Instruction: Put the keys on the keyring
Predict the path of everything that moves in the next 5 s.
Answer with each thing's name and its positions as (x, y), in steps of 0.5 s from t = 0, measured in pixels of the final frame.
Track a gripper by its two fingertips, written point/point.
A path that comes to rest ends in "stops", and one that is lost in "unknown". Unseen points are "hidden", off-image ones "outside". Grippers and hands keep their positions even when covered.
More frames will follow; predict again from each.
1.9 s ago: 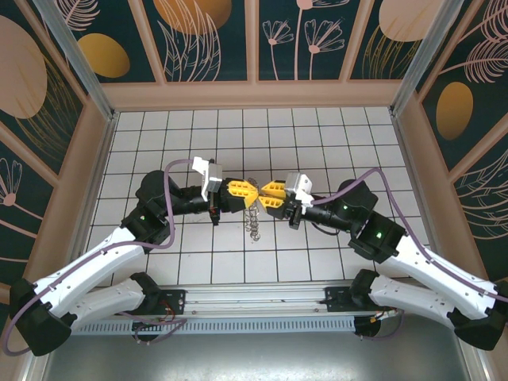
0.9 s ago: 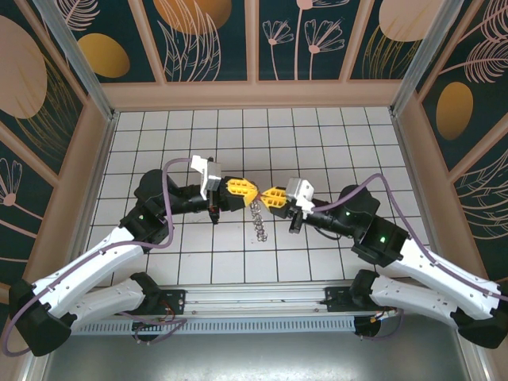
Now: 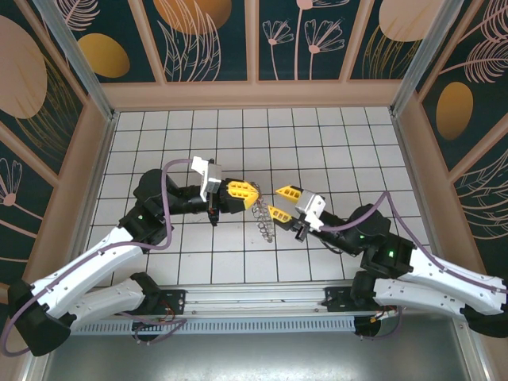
large metal keyring disc with small rings: (260, 212) (253, 217) (249, 222) (251, 226) (248, 226) (249, 225) (257, 224) (252, 222) (252, 214) (254, 218) (256, 221)
key with red tag: (260, 203) (258, 208) (256, 214) (255, 220) (254, 221) (253, 219) (256, 218) (257, 216) stops
robot's left gripper: (257, 193)/(258, 194) (258, 197)/(258, 198) (257, 204)/(257, 205) (256, 208)/(256, 209) (256, 208)/(256, 209) (256, 206)/(255, 207) (256, 205)/(256, 206) (257, 205)/(257, 205) (258, 198)/(258, 201) (256, 202)/(256, 203) (257, 203)/(257, 204)
robot's right gripper: (268, 206)/(275, 193) (270, 203)/(273, 195) (261, 206)/(263, 195) (260, 211)/(261, 201) (260, 212)/(261, 204) (260, 215)/(260, 208) (258, 217)/(258, 208) (258, 208)/(258, 208) (257, 202)/(257, 202) (257, 204)/(257, 204) (257, 207)/(258, 203)

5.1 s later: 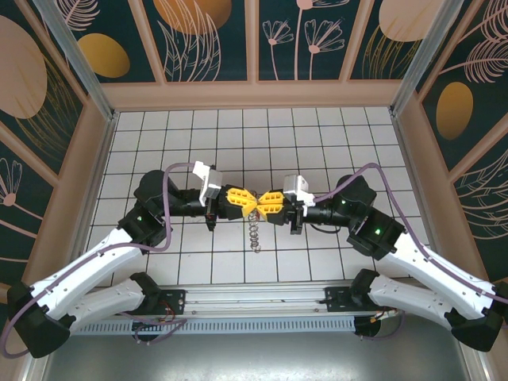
large metal keyring disc with small rings: (254, 221) (257, 216) (257, 210) (257, 212) (258, 214) (258, 215) (259, 212) (256, 213) (260, 214) (260, 216) (259, 218)
key with red tag: (257, 214) (259, 212) (261, 207) stops
robot's right gripper: (257, 207)/(257, 203) (258, 199)/(258, 199) (260, 200)/(260, 200) (261, 203)/(261, 200) (260, 204)/(261, 199) (260, 198)/(260, 198) (261, 200)/(261, 200) (261, 200)/(261, 198) (263, 196)/(263, 196) (263, 200)/(264, 192) (264, 204)/(266, 195)

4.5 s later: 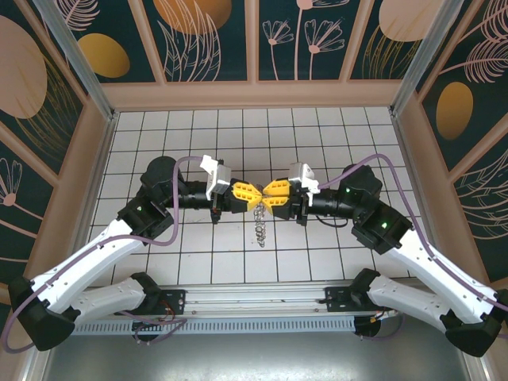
large metal keyring disc with small rings: (260, 216) (259, 218) (258, 220) (258, 221) (258, 221) (257, 218) (256, 217) (255, 218) (258, 217) (262, 211) (262, 204)
key with red tag: (263, 206) (263, 207) (263, 208) (263, 209) (262, 209) (261, 207) (261, 206) (261, 207) (265, 204) (270, 195) (269, 186)
robot's right gripper: (263, 200)/(264, 192) (264, 204)/(266, 195) (269, 208)/(271, 199) (268, 207)/(268, 206) (265, 210)/(265, 209) (264, 217)/(265, 204) (261, 212)/(262, 198) (260, 209)/(261, 199) (260, 208)/(260, 206) (267, 199)/(267, 198) (269, 182)/(269, 181)

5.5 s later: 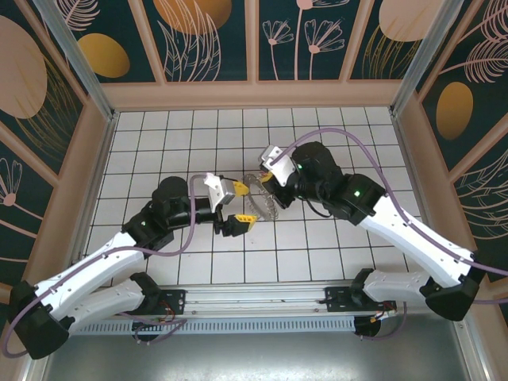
large metal keyring disc with small rings: (260, 198) (256, 194) (252, 190) (227, 184) (233, 206) (251, 221) (255, 225) stops
key with red tag: (265, 178) hidden hidden hidden hidden (279, 233) (281, 239) stops
robot's left gripper: (249, 192)/(257, 217) (228, 193)/(241, 215) (210, 194)/(228, 209) (203, 196)/(222, 208) (206, 198)/(225, 209) (219, 197)/(237, 209) (226, 192)/(244, 205) (226, 185)/(245, 199) (175, 170)/(204, 170) (140, 171)/(170, 164) (129, 178)/(157, 171)
robot's right gripper: (264, 179)/(264, 179) (255, 183)/(255, 182) (249, 183)/(250, 182) (228, 167)/(229, 167) (253, 204)/(254, 204) (276, 228)/(277, 228) (282, 240)/(286, 239) (289, 207)/(301, 207) (323, 171)/(352, 174) (349, 185)/(375, 192) (345, 177)/(372, 181)

